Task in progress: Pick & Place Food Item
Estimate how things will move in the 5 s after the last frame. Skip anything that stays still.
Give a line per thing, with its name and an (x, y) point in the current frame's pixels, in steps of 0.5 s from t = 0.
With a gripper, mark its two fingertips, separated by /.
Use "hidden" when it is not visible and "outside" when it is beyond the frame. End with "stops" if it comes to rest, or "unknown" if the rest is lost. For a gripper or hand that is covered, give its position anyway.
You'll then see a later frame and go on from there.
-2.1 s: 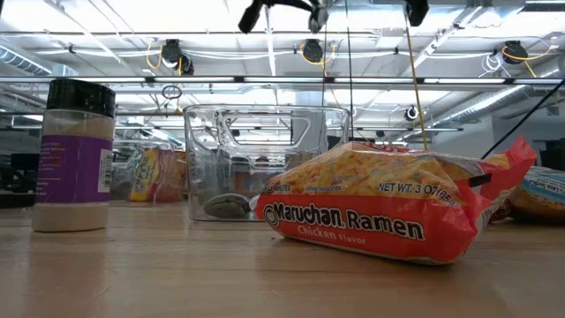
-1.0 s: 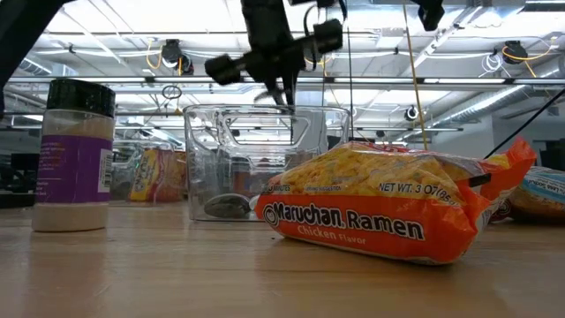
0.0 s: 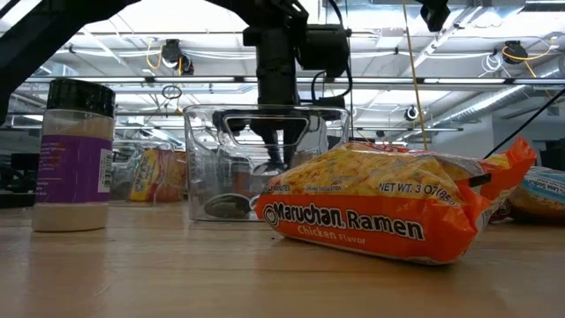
metal spoon: (270, 169) (264, 176) (263, 178) (262, 187) (261, 197) stops
robot's left gripper: (276, 171)/(279, 171) (270, 177)/(273, 177) (268, 179)/(272, 179) (265, 190)/(269, 190) (270, 191)/(282, 190) (275, 175)/(294, 171) (284, 81)/(299, 70) outside outside outside outside
robot's right gripper: outside outside/(394, 8) outside/(398, 2) outside/(398, 2) outside/(398, 2) outside/(398, 2) outside/(400, 0) outside/(412, 25) (456, 91)/(437, 109) (451, 164)/(435, 170) (452, 178)/(441, 180)

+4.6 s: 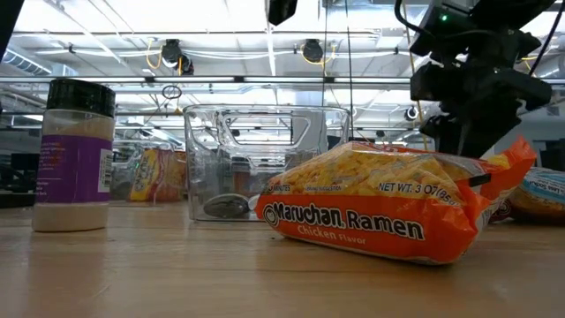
blue ramen packet: (526, 194) (526, 194) (513, 186) (452, 146) (392, 106) (361, 114) (350, 154) (345, 169) (345, 168) (344, 167) (346, 137)
robot's left gripper: outside outside outside outside outside (338, 19)/(348, 4) (334, 35)/(345, 21) (335, 35)/(345, 21) (331, 39)/(341, 24) (328, 42)/(339, 28) (328, 44)/(338, 30)
robot's right gripper: (453, 170)/(437, 175) (450, 178)/(443, 180) (437, 164)/(437, 164) (416, 87)/(416, 87) (379, 49)/(379, 49) (362, 38)/(362, 38) (362, 52)/(362, 52) (357, 92)/(359, 108) (347, 138)/(350, 157) (341, 156)/(343, 170) (342, 125)/(342, 125)

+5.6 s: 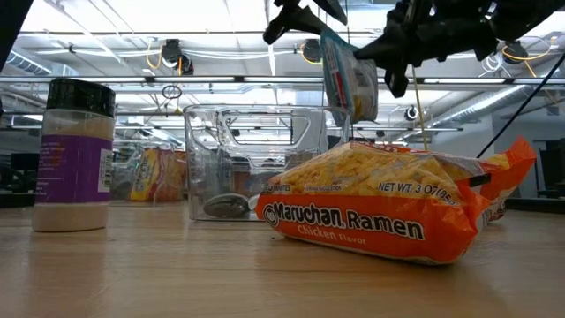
blue ramen packet: (350, 78) (345, 68) (346, 64) (344, 62) (310, 58) (213, 57) (172, 77) (177, 98) (181, 122) (185, 146) (185, 160)
robot's left gripper: (336, 35)/(346, 22) (334, 37)/(344, 24) (335, 36)/(335, 36) (337, 33)/(338, 33) (308, 27)/(308, 26) (211, 27)/(211, 27) (177, 52)/(177, 52) (187, 79)/(187, 79) (188, 96)/(188, 96) (187, 117)/(187, 117) (194, 135)/(194, 135)
robot's right gripper: (352, 58)/(352, 58) (347, 41)/(347, 41) (346, 33)/(346, 33) (348, 21)/(347, 28) outside/(357, 17) outside/(361, 20) (367, 3)/(362, 25) (367, 3)/(362, 26) (366, 6)/(361, 29) (364, 9)/(361, 31) (364, 14)/(360, 35)

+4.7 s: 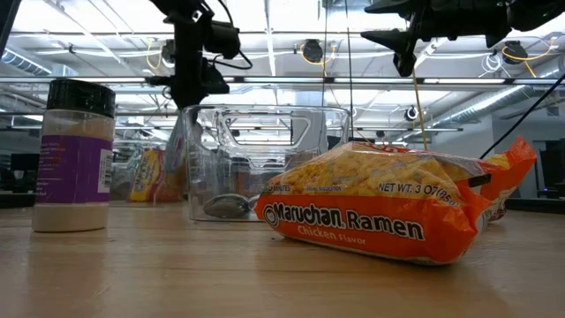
blue ramen packet: (186, 155) (184, 164) (184, 165) (184, 166) (183, 168) stops
robot's left gripper: (191, 124)/(191, 124) (191, 141)/(191, 141) (191, 142)/(193, 142) (200, 134)/(201, 134) (200, 134)/(201, 134) (197, 134)/(204, 134) (207, 102)/(216, 97) outside outside outside outside
robot's right gripper: (363, 12)/(360, 33) (364, 14)/(361, 35) (363, 16)/(360, 37) (363, 16)/(360, 37) (363, 15)/(360, 37) (363, 15)/(360, 37) (364, 26)/(362, 46) (395, 63)/(392, 85) (447, 145)/(448, 165) (461, 185)/(465, 205) (449, 188)/(455, 205)

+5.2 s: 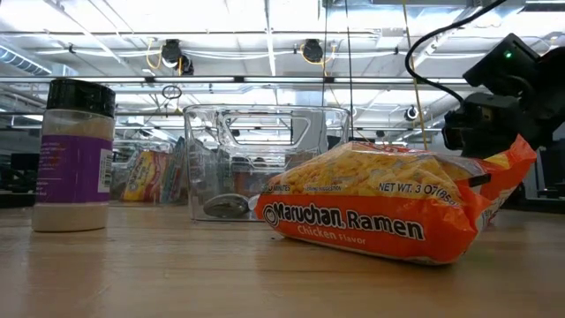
green and pink ramen packet: (448, 198) (452, 197) (435, 156) (419, 115) (401, 78) (383, 46) (365, 13) (358, 0) (356, 0) (355, 0) hidden
robot's right gripper: (445, 189)/(451, 206) (464, 203)/(469, 218) (448, 191)/(448, 191) (412, 88)/(412, 88) (416, 3)/(416, 3) outside outside outside outside outside outside

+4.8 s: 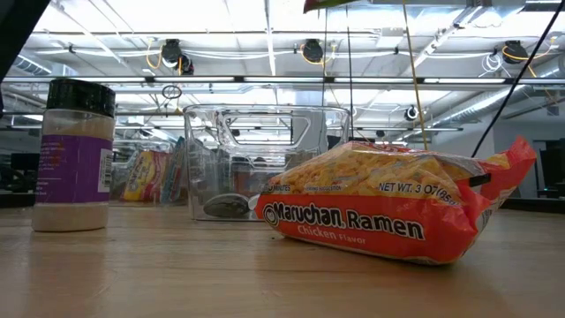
green and pink ramen packet: (355, 0) hidden (196, 4) (132, 35) (143, 84) (145, 115) (144, 137) (142, 155) (141, 167) (140, 170) (139, 172)
robot's left gripper: outside outside outside (151, 11)/(151, 11) (163, 62)/(163, 62) (165, 94)/(165, 94) (164, 115)/(164, 115) (172, 123)/(172, 123) (164, 144)/(164, 144) (166, 145)/(167, 143) (171, 136)/(176, 132)
robot's right gripper: outside outside outside outside outside/(332, 14) (332, 5)/(333, 23) (333, 14)/(335, 30) stops

